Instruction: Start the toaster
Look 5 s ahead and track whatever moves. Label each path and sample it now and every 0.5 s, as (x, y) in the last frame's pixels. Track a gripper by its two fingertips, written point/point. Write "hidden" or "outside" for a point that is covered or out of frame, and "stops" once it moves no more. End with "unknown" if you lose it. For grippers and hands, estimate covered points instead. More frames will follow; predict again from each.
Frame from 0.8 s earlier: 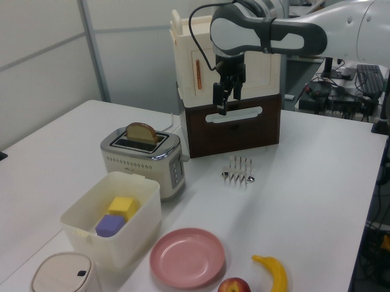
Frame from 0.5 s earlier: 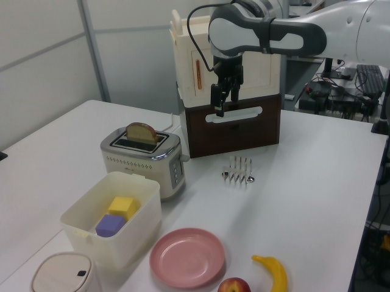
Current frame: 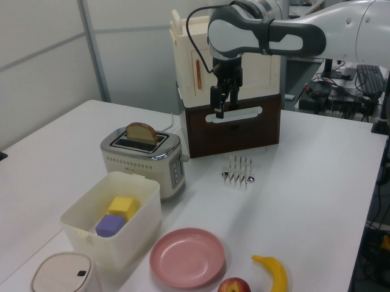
slice of bread: (142, 136) (142, 136) (142, 136) (142, 136) (142, 136) (142, 136) (142, 138) (144, 143) (145, 147) (145, 141) (144, 132)
toaster lever: (185, 158) (185, 158) (185, 158) (185, 158) (185, 158) (185, 158) (185, 160) (186, 167) (186, 173) (186, 167) (185, 158)
gripper: (234, 104)/(220, 117) (227, 114)/(224, 117) (227, 118)/(226, 119) (216, 127)/(216, 127) (204, 141)/(204, 141) (192, 151)/(192, 151) (187, 158)/(187, 158) (188, 166)/(187, 166) (189, 172)/(189, 172) (188, 168)/(188, 168) (188, 144)/(188, 144)

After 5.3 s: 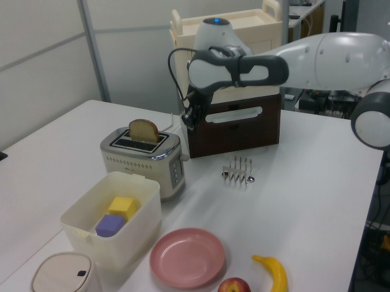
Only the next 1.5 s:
gripper: (192, 133)/(191, 134) (210, 119)/(201, 127) (222, 112)/(209, 125) (221, 113)/(209, 125)

